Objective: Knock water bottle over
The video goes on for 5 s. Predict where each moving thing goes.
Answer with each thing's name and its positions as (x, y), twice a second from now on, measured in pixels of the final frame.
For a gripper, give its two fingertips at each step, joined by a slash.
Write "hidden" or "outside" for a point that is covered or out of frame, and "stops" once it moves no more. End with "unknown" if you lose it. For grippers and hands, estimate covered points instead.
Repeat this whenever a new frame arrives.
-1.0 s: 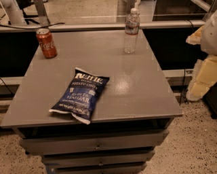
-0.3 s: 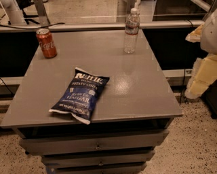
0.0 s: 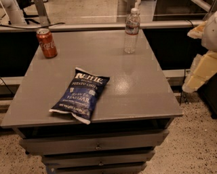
clear plastic water bottle: (132, 32) (132, 32) (132, 32) (132, 32) (132, 32) (132, 32) (131, 31) (131, 31) (130, 36) (135, 50) (139, 58)
robot gripper with yellow fingers: (186, 90)/(188, 34) (175, 71)/(188, 23) (159, 52)/(181, 15) (141, 45)/(162, 19) (129, 42)/(148, 23) (123, 39)/(135, 27) (124, 37)/(130, 27) (125, 38)/(129, 29) (125, 45)/(126, 34) (134, 59)/(132, 47) (140, 67)/(137, 55)

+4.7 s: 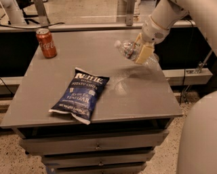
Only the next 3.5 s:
clear plastic water bottle: (138, 54) (140, 61) (139, 65) (137, 67) (140, 73) (142, 79) stops
robot gripper with yellow fingers: (138, 63)/(135, 51) (141, 70)/(137, 57) (141, 74)/(137, 61) (139, 77)/(135, 63) (142, 82)/(132, 58) (150, 84)/(135, 51) (163, 80)/(150, 45) (175, 75)/(164, 38)

